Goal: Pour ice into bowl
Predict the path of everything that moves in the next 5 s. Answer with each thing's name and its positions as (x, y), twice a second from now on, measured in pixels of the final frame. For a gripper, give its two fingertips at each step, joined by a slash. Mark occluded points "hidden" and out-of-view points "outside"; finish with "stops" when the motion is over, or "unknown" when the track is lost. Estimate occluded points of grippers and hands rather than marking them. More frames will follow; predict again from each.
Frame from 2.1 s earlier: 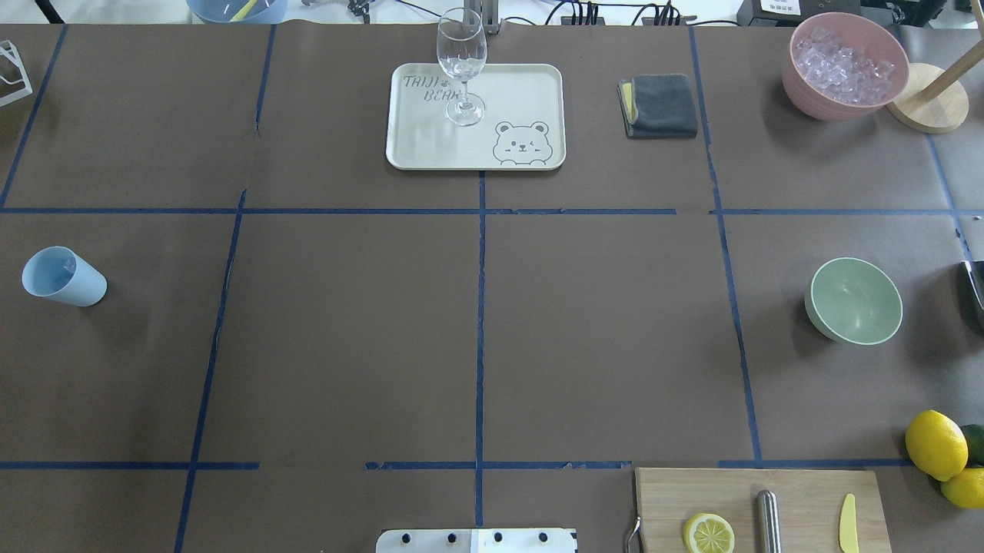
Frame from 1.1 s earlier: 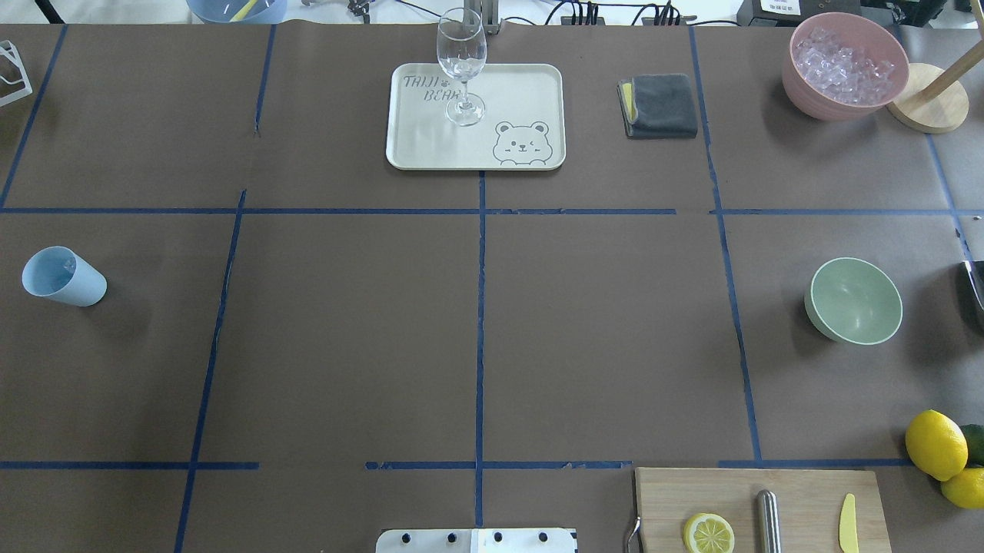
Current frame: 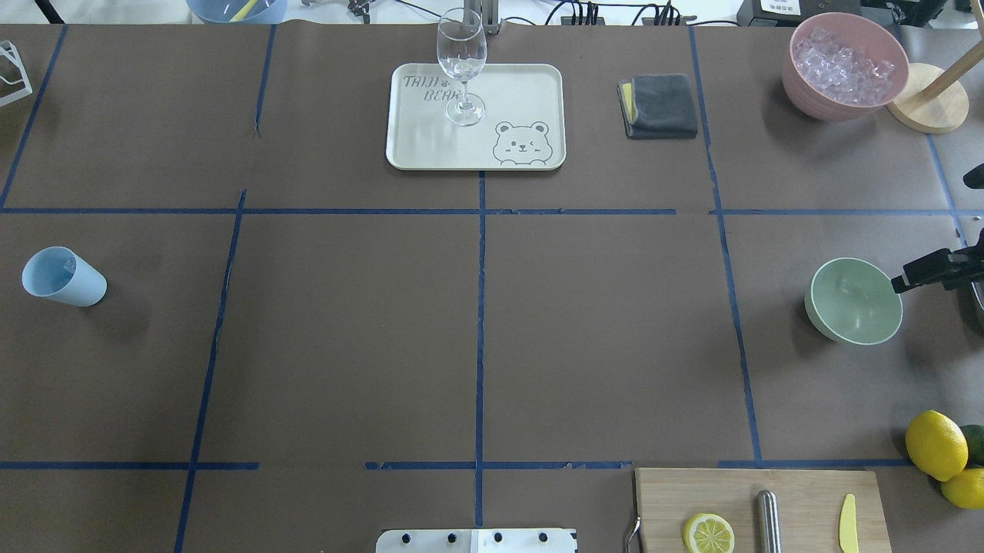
green bowl: (853, 301) (853, 301) (853, 301) (833, 300) (787, 278) (586, 286) (444, 294) (423, 299) (403, 304) stops
robot's left gripper: outside outside outside outside outside outside outside outside outside outside outside/(11, 233)
robot's right gripper: (886, 293)/(934, 292) (872, 309)/(922, 309) (872, 316)/(907, 316) (868, 306)/(870, 306) (819, 283)/(821, 283) (615, 292)/(618, 293) (464, 316)/(467, 317) (443, 323)/(445, 324) (424, 313)/(452, 325) (454, 257)/(509, 286) (524, 252)/(579, 280)

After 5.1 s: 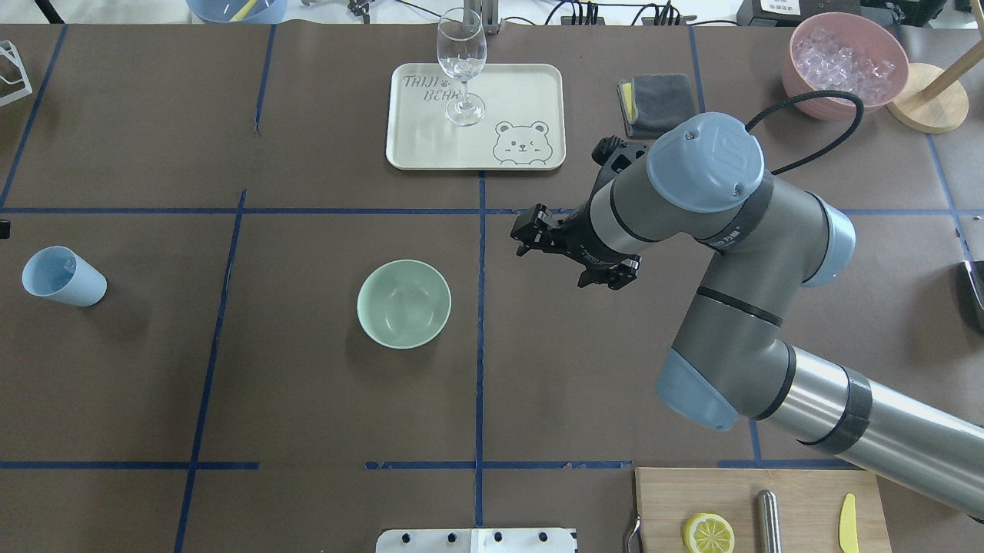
robot's left gripper: outside/(13, 242) outside/(35, 267) (17, 296)/(70, 295) (22, 315)/(77, 313) (33, 307)/(91, 306) (47, 297)/(105, 296) (44, 279)/(103, 277) (51, 268)/(109, 264) (52, 264)/(111, 260) (47, 263)/(106, 259) (55, 260)/(100, 257)
robot's right gripper: (528, 252)/(584, 280) (537, 251)/(592, 279) (541, 245)/(596, 274) (543, 242)/(598, 271) (546, 240)/(601, 269) (551, 242)/(606, 270) stops

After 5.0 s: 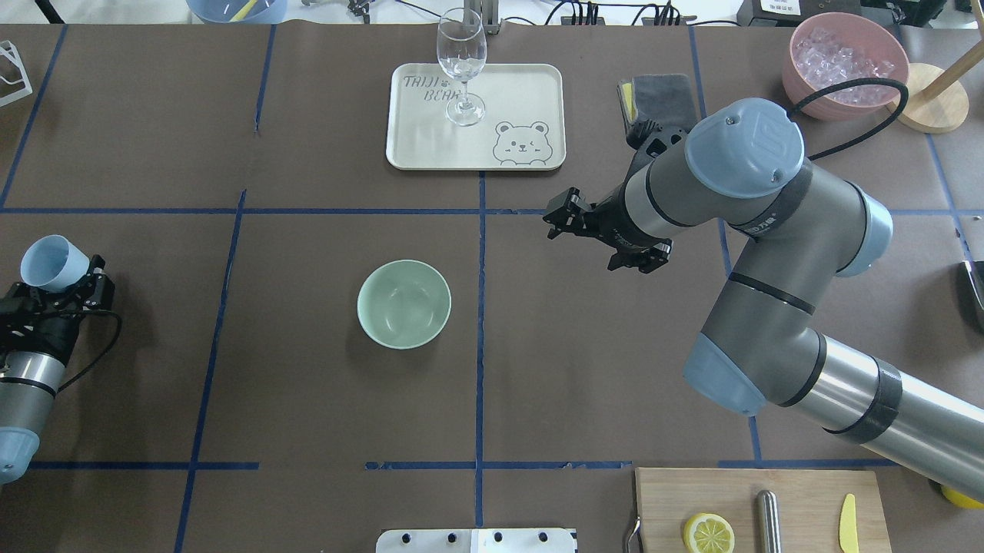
light blue cup: (58, 266) (92, 246) (142, 226) (230, 218) (319, 260) (345, 270) (357, 280) (359, 286) (355, 287) (353, 288) (335, 286)
ice cubes: hidden hidden hidden (234, 220) (316, 266) (341, 272) hidden hidden hidden (408, 310) (409, 312)
robot's left gripper: (54, 261)/(101, 257) (72, 248)/(115, 246) (154, 206)/(199, 214) (222, 199)/(269, 219) (302, 239)/(342, 265) (334, 245)/(361, 275) (356, 251)/(364, 283) (358, 252)/(351, 283) (363, 256)/(346, 286) (358, 257)/(339, 287) (340, 252)/(330, 284)
robot's right gripper: (554, 234)/(608, 263) (553, 233)/(608, 262) (555, 234)/(609, 262) (556, 234)/(611, 263) (562, 236)/(616, 265) (565, 237)/(619, 266) (568, 234)/(621, 263) (570, 232)/(623, 261) (570, 232)/(623, 261) stops

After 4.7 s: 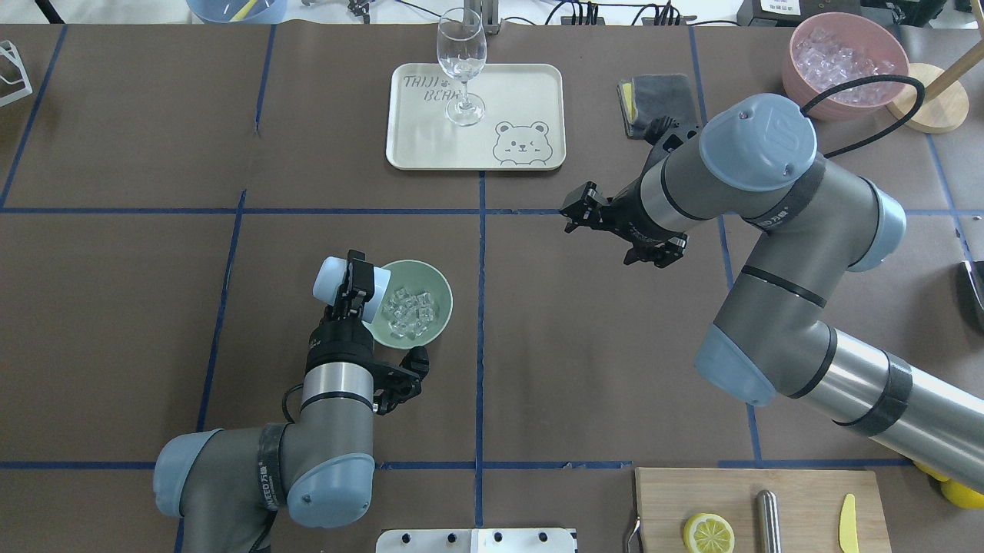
light blue cup: (352, 287) (322, 287) (277, 293) (204, 294) (150, 296) (139, 298) (112, 291) (71, 291) (53, 291) stops
robot's left gripper: (356, 255)/(339, 285) (319, 254)/(314, 286) (237, 269)/(258, 299) (178, 284)/(223, 299) (125, 294)/(177, 295) (121, 299)/(171, 293) (97, 291)/(143, 280) (49, 288)/(95, 278) (45, 286)/(91, 277) (44, 286)/(91, 276) (54, 285)/(99, 275)

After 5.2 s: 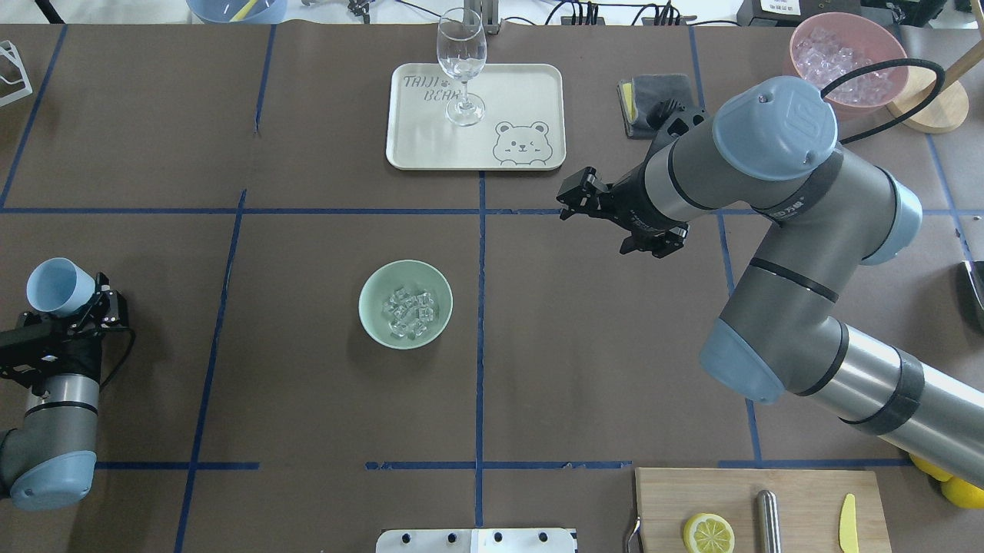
robot's left gripper: (55, 284)/(101, 275) (49, 289)/(111, 276) (33, 284)/(97, 276) (33, 294)/(97, 288) (56, 309)/(118, 305) (61, 335)/(122, 334) (52, 359)/(110, 362) outside/(47, 366) outside outside outside
robot's right gripper: (566, 215)/(620, 246) (565, 215)/(620, 246) (563, 213)/(618, 245) (563, 212)/(618, 244) (562, 212)/(618, 244) (562, 211)/(617, 243) (562, 211)/(617, 244) (564, 212)/(619, 244) (558, 219)/(613, 251) (500, 262)/(557, 291) (446, 287)/(503, 314)

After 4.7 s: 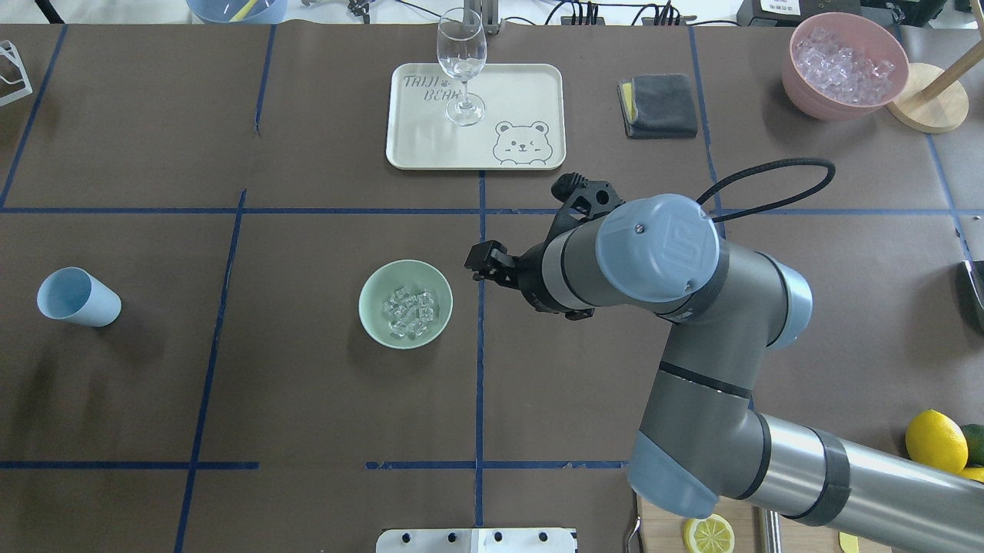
green bowl: (406, 304) (406, 304) (406, 304) (406, 304) (444, 302) (509, 298) (577, 295) (705, 294) (817, 285) (845, 294) (845, 297)
ice cubes: (409, 312) (409, 312) (408, 312) (408, 313) (444, 310) (505, 306) (569, 301) (689, 301) (795, 291) (824, 299) (824, 302)
robot's right gripper: (478, 275)/(535, 303) (437, 295)/(493, 321) (413, 305)/(467, 328) (420, 300)/(468, 320) (435, 309)/(440, 312) (481, 310)/(484, 311) (625, 308)/(628, 309) (736, 311)/(738, 312) (838, 292)/(840, 293) (868, 300)/(871, 301) (868, 300)/(870, 300)

